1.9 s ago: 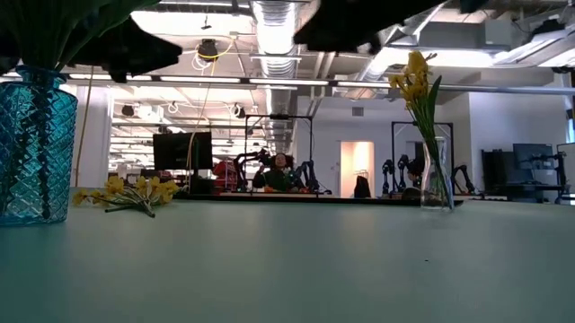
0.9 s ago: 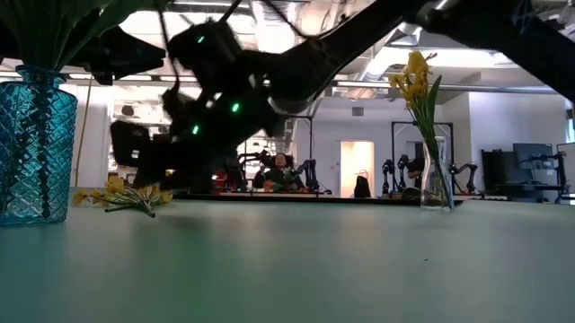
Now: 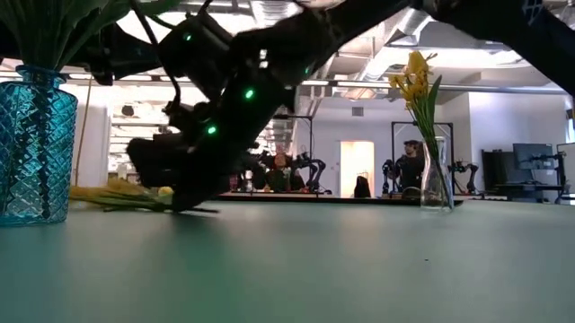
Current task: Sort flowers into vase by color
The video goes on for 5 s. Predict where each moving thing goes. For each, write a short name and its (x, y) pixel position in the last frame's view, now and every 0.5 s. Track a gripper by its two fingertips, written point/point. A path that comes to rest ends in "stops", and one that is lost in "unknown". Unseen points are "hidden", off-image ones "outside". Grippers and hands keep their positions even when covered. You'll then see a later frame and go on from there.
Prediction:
bunch of small yellow flowers: (128, 197) (230, 155) (291, 178) (352, 201) (364, 205) (358, 205) (333, 182) (326, 88) (387, 2) (428, 17) (434, 31)
robot's right gripper: (176, 217)/(179, 217) (276, 143)/(278, 143) (385, 180)/(387, 181) (421, 206)/(432, 207) (374, 189)/(400, 193) (376, 239)/(402, 234) (361, 210)/(368, 210) (342, 117)/(344, 118) outside (420, 26)/(422, 26) (427, 56)/(429, 56)

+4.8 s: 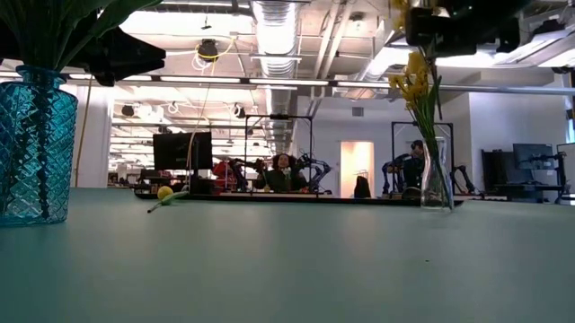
bunch of small yellow flowers: (426, 36) (445, 25) (457, 27) (467, 33) (462, 45) (451, 57) (441, 77) (438, 80) (438, 79) (437, 97) (437, 100)
robot's right gripper: (425, 52)/(427, 53) (436, 57)/(439, 57) (459, 54)/(462, 55) (461, 77)/(464, 77) (458, 75)/(460, 75) (446, 84)/(448, 84) (435, 102)/(438, 102) (432, 101)/(437, 101) (428, 99)/(434, 98) (422, 113)/(447, 104) (433, 132)/(451, 119)

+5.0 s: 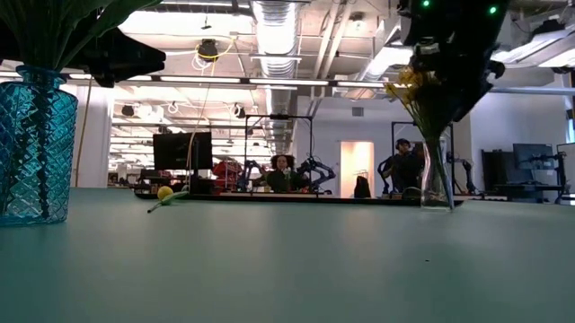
yellow tulip: (166, 198) (166, 198) (166, 198) (166, 198) (166, 198) (166, 198) (166, 198) (166, 198) (180, 199) (272, 179) (420, 202)
robot's right gripper: (433, 132)/(451, 119) (479, 145)/(495, 140) (480, 137)/(504, 140) (365, 11)/(381, 56) outside/(253, 33) (163, 113)/(193, 132) (134, 192)/(168, 198) (160, 229)/(189, 226) (204, 210)/(206, 210) (305, 162)/(305, 162) (468, 189)/(469, 189)

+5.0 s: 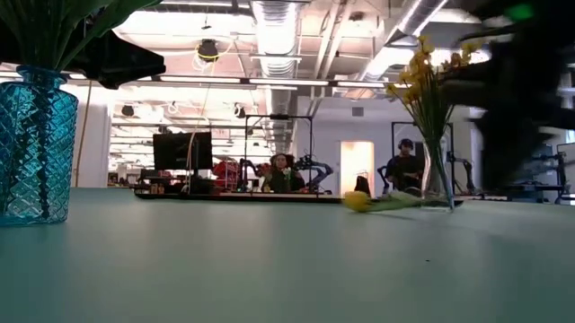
yellow tulip: (420, 202) (454, 214) (457, 214) (452, 206) (427, 168) (398, 120) (368, 72) (355, 43) (389, 22) (400, 50) (395, 52)
robot's right gripper: (468, 189)/(469, 189) (554, 194)/(565, 195) (467, 200)/(492, 201) (474, 245)/(493, 241) (431, 171)/(431, 171) (413, 25)/(413, 25) (412, 67)/(412, 67) (347, 45)/(347, 45) (380, 29)/(380, 29) (399, 64)/(399, 64) (394, 60)/(394, 60)

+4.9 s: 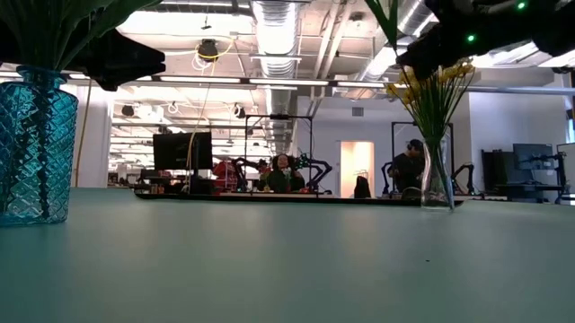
yellow tulip: (395, 50) (395, 59) (402, 71) (416, 84) (423, 93) (426, 99) (424, 99) (423, 102) (424, 107) (425, 113) (425, 113)
robot's right gripper: (397, 59)/(397, 59) (393, 66)/(393, 65) (404, 82)/(404, 82) (418, 95)/(418, 95) (425, 105)/(425, 105) (429, 114)/(430, 113) (428, 116)/(431, 115) (416, 107)/(427, 105) (412, 111)/(427, 106) (411, 99)/(423, 97) (436, 92)/(441, 106)

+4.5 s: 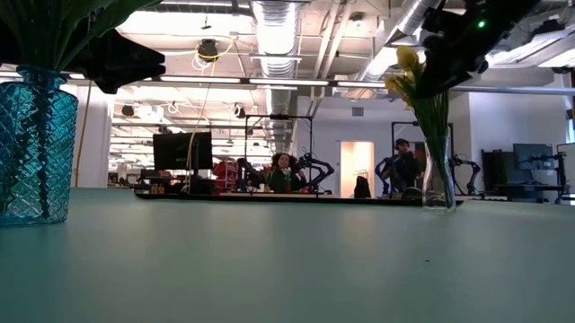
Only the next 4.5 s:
robot's left gripper: (164, 69)/(164, 60) (164, 69)/(164, 61) (162, 83)/(161, 72) (155, 68)/(149, 51) (155, 76)/(150, 59) (155, 85)/(150, 69) (153, 95)/(148, 79) stops
robot's right gripper: (411, 99)/(423, 97) (436, 92)/(441, 106) (422, 78)/(419, 88) (437, 79)/(436, 80) (457, 88)/(457, 88) (454, 103)/(454, 104) (453, 107)/(450, 109) stops

